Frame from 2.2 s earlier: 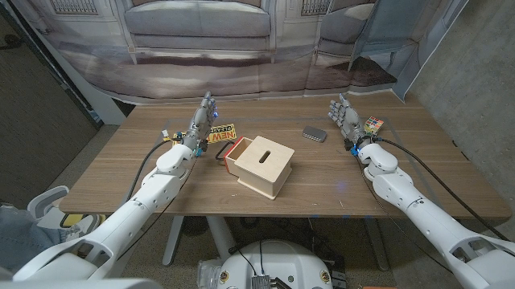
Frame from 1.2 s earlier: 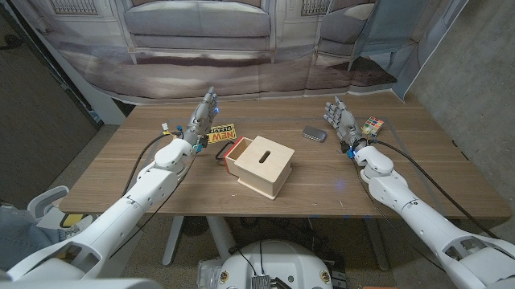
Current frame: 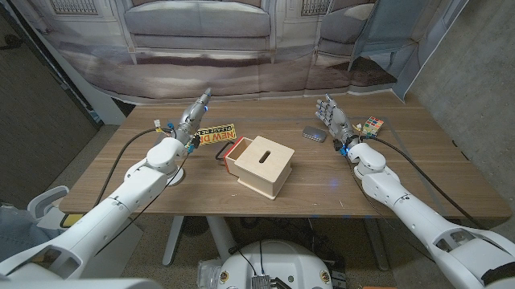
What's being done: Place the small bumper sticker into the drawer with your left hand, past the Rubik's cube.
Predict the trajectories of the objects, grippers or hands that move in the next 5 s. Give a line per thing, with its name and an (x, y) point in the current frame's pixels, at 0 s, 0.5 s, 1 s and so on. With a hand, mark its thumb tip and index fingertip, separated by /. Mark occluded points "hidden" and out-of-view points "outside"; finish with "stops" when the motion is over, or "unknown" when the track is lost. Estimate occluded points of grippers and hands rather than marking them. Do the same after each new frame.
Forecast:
left robot hand: (209, 88)/(208, 95) (210, 88)/(204, 95) (210, 90)/(203, 93) (211, 91)/(203, 92) (212, 92)/(202, 91) (212, 92)/(202, 91) (212, 95)/(201, 92) (213, 98)/(201, 94) (215, 101)/(201, 96) (216, 104)/(202, 98) (217, 106)/(202, 99)

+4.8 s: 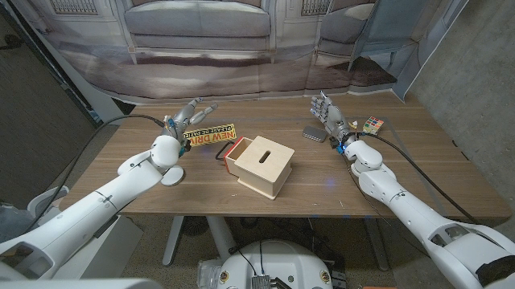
left robot hand: (216, 105)/(201, 99) (218, 108)/(203, 100) (219, 111)/(205, 102) (219, 113)/(206, 103) (219, 115)/(206, 104) (219, 117)/(205, 106) (218, 119)/(204, 108) (217, 121)/(204, 109) stops

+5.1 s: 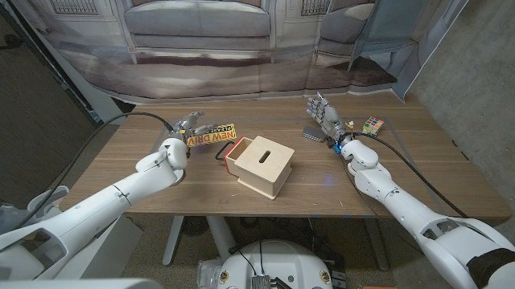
left robot hand: (217, 125)/(204, 112) (219, 128)/(206, 116) (220, 129)/(207, 118) (220, 130)/(207, 119) (220, 131)/(209, 120) (220, 133)/(210, 122) (220, 134)/(211, 124) (220, 136)/(211, 125) (220, 136)/(211, 125) (219, 138)/(211, 125) (215, 140)/(210, 126)

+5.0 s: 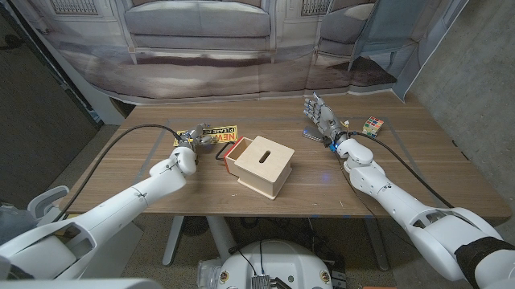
yellow bumper sticker: (206, 136) (205, 134) (204, 134) (202, 133) (200, 131) (199, 130) (198, 128) (196, 127) (195, 126) stops
left robot hand: (215, 140)/(210, 126) (212, 140)/(209, 126) (209, 140)/(206, 126) (206, 138)/(205, 125) (204, 136)/(205, 122) (202, 133)/(204, 120) (201, 131)/(203, 119) (200, 129)/(201, 117) (199, 128)/(200, 116) (198, 126)/(199, 114) (197, 125)/(199, 112)

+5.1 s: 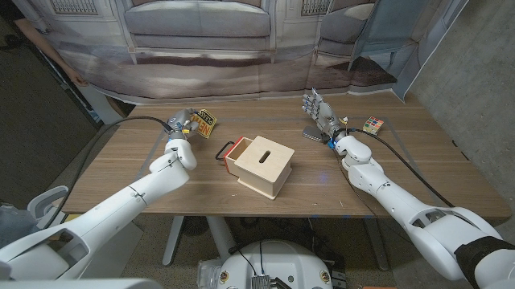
yellow bumper sticker: (192, 124) (191, 123) (191, 122) (191, 119) (192, 117) (193, 115) (194, 114) (196, 112) (200, 112) stops
left robot hand: (197, 124)/(199, 112) (196, 124)/(198, 111) (195, 122)/(198, 110) (195, 121)/(198, 107) (194, 119)/(199, 105) (196, 117)/(200, 103) (197, 115)/(202, 101) (199, 114)/(204, 99) (201, 113)/(208, 99) (203, 113)/(211, 98) (205, 113)/(213, 98)

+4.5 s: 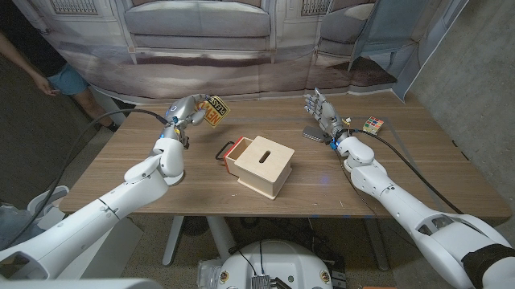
yellow bumper sticker: (201, 111) (203, 111) (205, 111) (208, 111) (211, 111) (213, 110) (215, 110) (218, 110) (222, 109) (225, 109) (229, 111)
left robot hand: (203, 113)/(211, 98) (205, 113)/(213, 98) (206, 113)/(214, 99) (210, 112)/(218, 99) (213, 112)/(221, 99) (215, 112)/(224, 98) (218, 112)/(227, 98) (220, 112)/(229, 97) (223, 112)/(233, 96) (225, 112)/(237, 97) (228, 113)/(238, 98)

